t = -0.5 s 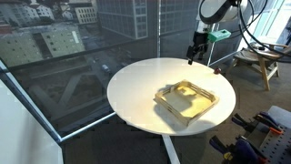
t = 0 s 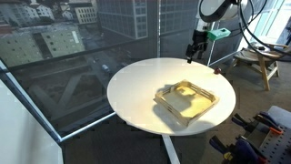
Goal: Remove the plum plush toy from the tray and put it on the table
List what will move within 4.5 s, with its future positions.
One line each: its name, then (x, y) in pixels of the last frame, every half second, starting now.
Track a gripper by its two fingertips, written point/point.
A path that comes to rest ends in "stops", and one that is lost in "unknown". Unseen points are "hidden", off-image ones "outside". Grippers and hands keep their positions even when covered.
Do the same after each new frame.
gripper: (199, 59)/(190, 63) (198, 54)/(189, 58) (200, 50)/(190, 54) (202, 45)/(192, 48) (207, 43)/(197, 46) (212, 41)/(202, 45) (216, 39)/(206, 42) (218, 37)/(209, 41) stops

